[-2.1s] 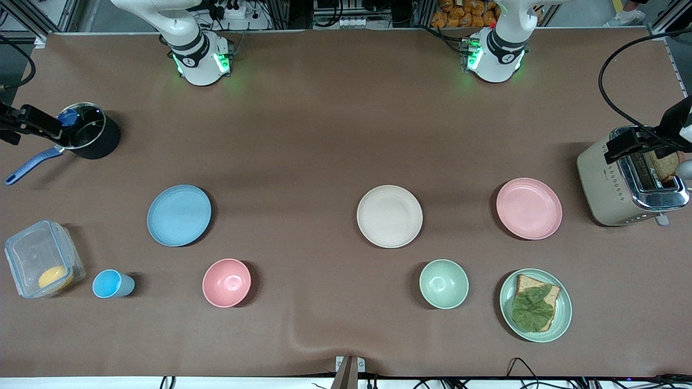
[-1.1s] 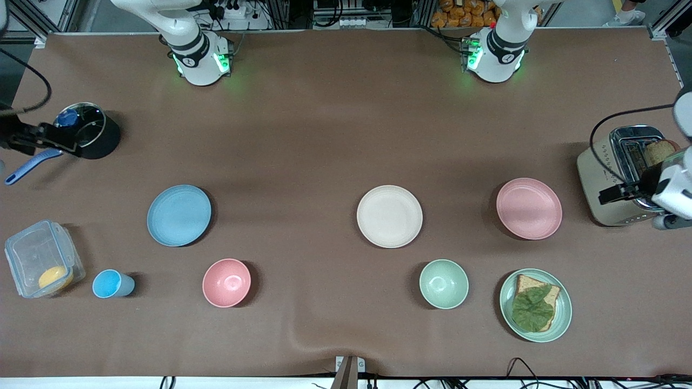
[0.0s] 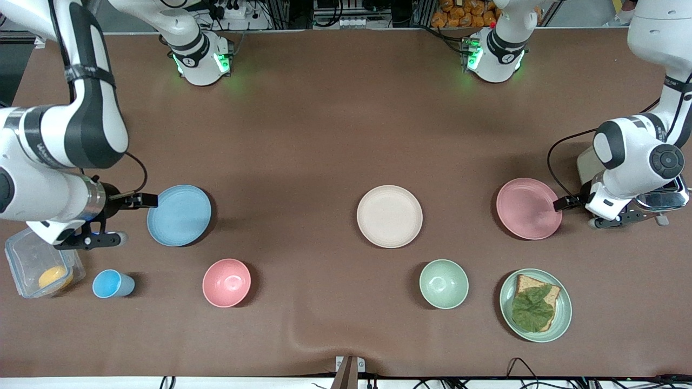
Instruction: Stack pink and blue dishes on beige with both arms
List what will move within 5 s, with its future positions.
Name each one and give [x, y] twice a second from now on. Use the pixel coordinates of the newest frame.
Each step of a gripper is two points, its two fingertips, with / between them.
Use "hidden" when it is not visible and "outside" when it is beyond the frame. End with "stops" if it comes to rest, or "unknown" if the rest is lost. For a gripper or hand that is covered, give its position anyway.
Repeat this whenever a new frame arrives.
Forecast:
pink plate: [529, 209] [529, 209] [529, 209] [534, 213] [540, 220] [517, 214] [479, 208] [428, 215] [410, 215] [404, 209] [397, 208]
blue plate: [180, 215] [180, 215] [180, 215] [179, 214] [178, 213] [181, 217] [184, 223] [183, 227] [195, 218] [226, 209] [255, 203]
robot's left gripper: [557, 209]/[584, 203] [554, 209]/[579, 204] [556, 209]/[569, 206] [558, 209]/[564, 207] [571, 216]/[574, 216] [570, 199]/[571, 198] [508, 197]/[510, 196] [457, 201]/[459, 200] [438, 198]/[439, 197] [430, 191]/[431, 190] [426, 194]/[427, 193]
robot's right gripper: [117, 206]/[154, 203] [100, 218]/[132, 216] [127, 210]/[155, 210] [140, 208]/[165, 209] [149, 210]/[160, 210] [153, 212]/[155, 212] [153, 223]/[155, 222] [147, 228]/[149, 228] [159, 218]/[160, 218] [194, 209]/[196, 209] [223, 203]/[225, 203]

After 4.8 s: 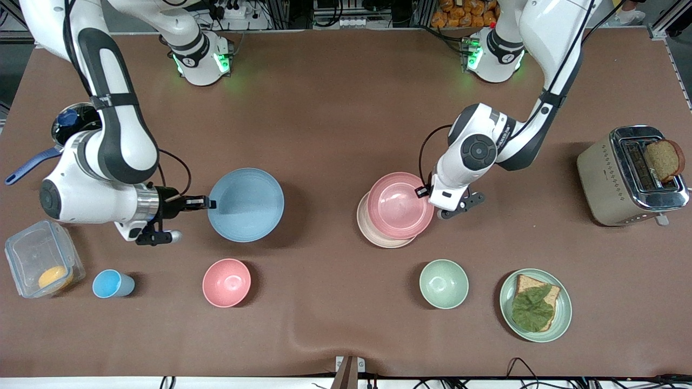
pink plate: [400, 205] [393, 211] [389, 213] stops
blue plate: [245, 204] [271, 202] [289, 204] [299, 205] [317, 206] [353, 206] [376, 212] [381, 219] stops
robot's left gripper: [427, 192]/[429, 191] [420, 198]/[421, 197] [415, 200]/[416, 200] [411, 210]/[425, 203] [463, 229]/[491, 216] [542, 223]/[579, 211] [557, 197]/[600, 194] [595, 193]/[640, 189] [598, 195]/[644, 189] [631, 173]/[681, 164] [630, 161]/[678, 151]
robot's right gripper: [214, 204]/[216, 204] [238, 201]/[240, 201] [264, 202]/[265, 202] [273, 204]/[274, 204] [283, 204]/[285, 204] [321, 204]/[322, 204] [352, 202]/[354, 202] [347, 209]/[359, 209] [335, 208]/[361, 210] [247, 227]/[277, 227] [139, 223]/[172, 217]

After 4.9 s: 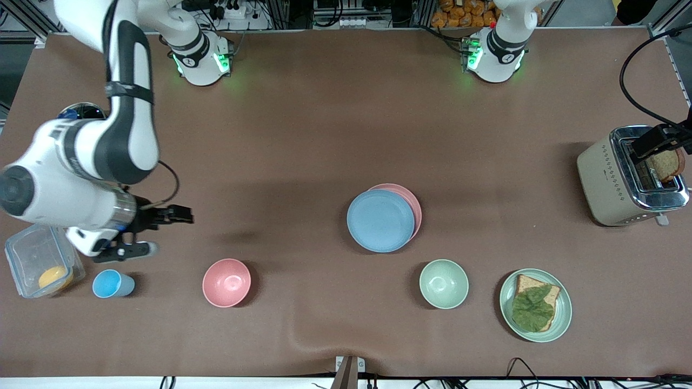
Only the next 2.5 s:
robot's left gripper: [634, 161]/[683, 151] [617, 158]/[663, 150] [584, 150]/[629, 142] [578, 144]/[623, 137] [582, 141]/[627, 134] [584, 141]/[628, 134]
robot's right gripper: [157, 226]/[190, 220] [118, 219]/[155, 211] [131, 217]/[168, 208] [119, 216]/[156, 207] [77, 178]/[118, 170] [75, 153]/[116, 150]

